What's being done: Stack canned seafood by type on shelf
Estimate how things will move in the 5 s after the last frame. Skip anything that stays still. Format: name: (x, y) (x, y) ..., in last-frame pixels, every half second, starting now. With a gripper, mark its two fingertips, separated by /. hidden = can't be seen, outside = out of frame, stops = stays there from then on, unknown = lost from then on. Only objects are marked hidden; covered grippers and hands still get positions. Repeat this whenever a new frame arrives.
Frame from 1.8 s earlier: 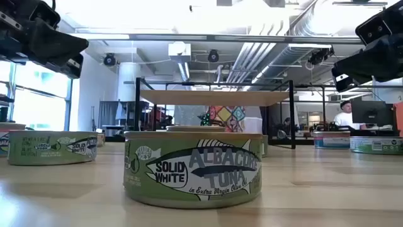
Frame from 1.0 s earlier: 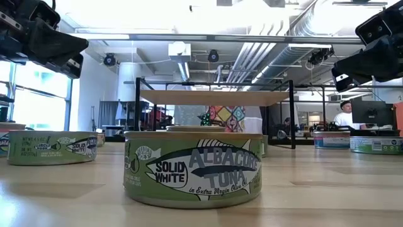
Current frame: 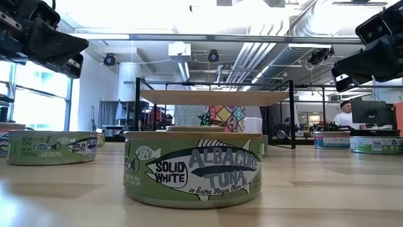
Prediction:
green tuna can: (245, 146) (245, 146) (245, 146) (245, 146) (245, 146) (245, 146) (244, 146) (243, 146) hidden (251, 132) (250, 120)
robot's left gripper: (86, 45)/(86, 45) (86, 45)/(86, 45) (86, 45)/(86, 45) (86, 46)/(86, 46) (84, 41)/(84, 41) (89, 39)/(89, 39) (92, 39)/(92, 39) (93, 43)/(93, 43) (97, 49)/(97, 49) (104, 40)/(104, 40) (156, 53)/(155, 54)
robot's right gripper: (336, 68)/(336, 68) (336, 68)/(336, 68) (336, 68)/(336, 68) (333, 68)/(333, 68) outside (271, 45)/(271, 46) (258, 122)/(244, 117) (241, 150)/(236, 143) (245, 149)/(245, 149) (253, 113)/(253, 113) (247, 105)/(247, 105)

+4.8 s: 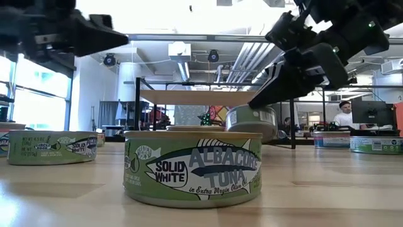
green tuna can: (252, 124) (246, 115) (241, 107) (229, 88) (192, 24) (201, 16) (210, 9) (219, 1) (241, 55) (248, 80) (249, 82)
robot's left gripper: (130, 41)/(130, 41) (192, 67)/(184, 78) (230, 94)/(223, 115) (230, 97)/(228, 106) (187, 23)/(182, 25) outside outside (184, 67)/(186, 72) (177, 68)/(180, 75) (177, 71)/(178, 78) (176, 75)/(177, 82)
robot's right gripper: (250, 106)/(250, 106) (239, 93)/(239, 93) (235, 75)/(235, 75) (236, 71)/(236, 72) (247, 33)/(236, 40) outside/(176, 2) outside (227, 4)/(230, 2) (245, 69)/(246, 65) (257, 85)/(258, 80) (256, 91)/(258, 88)

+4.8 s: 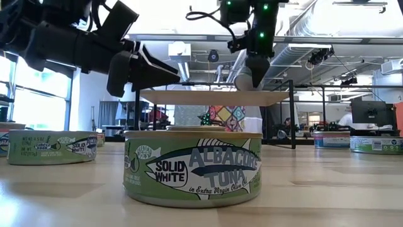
green tuna can: (249, 82) (250, 82) (252, 82) (251, 83) (246, 87) (243, 90) (253, 92) stops
robot's left gripper: (176, 73)/(178, 81) (176, 75)/(177, 82) (176, 76)/(177, 83) (176, 76)/(177, 83) (176, 76)/(177, 84) (179, 71)/(180, 77) (178, 72)/(180, 77) (178, 73)/(179, 77) (177, 77)/(178, 81) (178, 76)/(178, 79) (182, 85)/(168, 95)
robot's right gripper: (256, 87)/(257, 83) (254, 92)/(257, 88) (244, 90)/(249, 86) (231, 86)/(238, 84) (235, 76)/(239, 76) (244, 89)/(244, 89) (255, 86)/(255, 86) (240, 82)/(240, 82) (275, 70)/(275, 70) (300, 97)/(300, 98) (238, 111)/(232, 105)

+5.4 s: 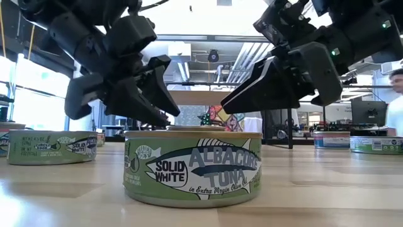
blue and pink seafood can: (196, 144) (198, 144) (203, 132) (208, 121) (208, 123) (204, 134) (202, 141) (202, 141) (202, 141) (196, 141) (183, 142)
green tuna can: (52, 148) (62, 148) (65, 148) (69, 148) stops
robot's left gripper: (176, 115)/(164, 124) (186, 127)/(174, 137) (183, 138)/(183, 139) (200, 105)/(200, 105) (215, 77)/(215, 77) (218, 40)/(218, 40) (212, 59)/(212, 59) (191, 99)/(191, 99) (146, 110)/(146, 110) (136, 108)/(136, 108) (135, 106)/(135, 106)
robot's right gripper: (225, 110)/(222, 106) (225, 110)/(223, 106) (249, 81)/(245, 82) (266, 85)/(262, 87) (277, 108)/(276, 110) (275, 109)/(275, 110) (276, 109)/(276, 110) (251, 113)/(253, 114) (198, 114)/(199, 114) (194, 127)/(194, 127) (179, 129)/(179, 129)

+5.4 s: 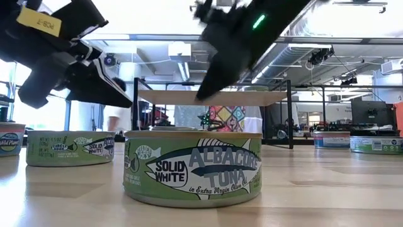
blue and pink seafood can: (173, 142) (173, 142) (182, 142) (192, 139) (192, 135) (188, 132) (185, 130) (185, 131) (181, 130) (181, 129) (180, 127)
robot's left gripper: (130, 103)/(130, 103) (132, 119)/(132, 120) (153, 132)/(153, 134) (166, 138)/(166, 138) (195, 129)/(195, 129) (205, 143)/(205, 143) (168, 110)/(168, 110) (170, 102)/(170, 110) (176, 117)/(175, 128) (166, 100)/(156, 117) (152, 96)/(146, 110)
robot's right gripper: (201, 98)/(201, 98) (224, 123)/(226, 124) (211, 139)/(210, 136) (215, 144)/(215, 143) (198, 112)/(198, 112) (189, 89)/(189, 89) (208, 110)/(209, 110) (208, 124)/(212, 120) (190, 127)/(192, 124) (214, 141)/(214, 138) (229, 152)/(227, 148)

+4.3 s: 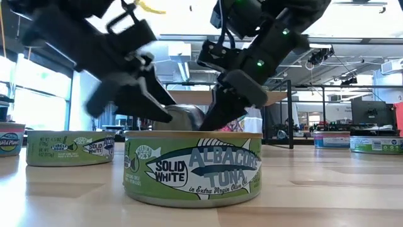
blue and pink seafood can: (181, 129) (180, 127) (180, 126) (182, 125) (194, 129) (199, 129) (207, 128) (211, 120) (216, 111) (219, 103) (218, 94)
green tuna can: (71, 148) (72, 147) (73, 145) (76, 145) (82, 148) stops
robot's left gripper: (173, 106)/(168, 120) (159, 90)/(150, 107) (146, 117)/(144, 129) (173, 116)/(169, 131) (165, 95)/(160, 107) (172, 112)/(166, 124) (191, 112)/(188, 124) (185, 100)/(182, 114) (189, 72)/(188, 82) (195, 75)/(196, 83) (192, 80)/(191, 90)
robot's right gripper: (201, 134)/(201, 132) (237, 154)/(236, 151) (196, 132)/(195, 126) (196, 131)/(191, 122) (235, 146)/(235, 136) (227, 114)/(213, 104) (221, 124)/(202, 116) (225, 127)/(217, 124) (207, 87)/(207, 88) (210, 88)/(214, 86) (209, 77)/(214, 76)

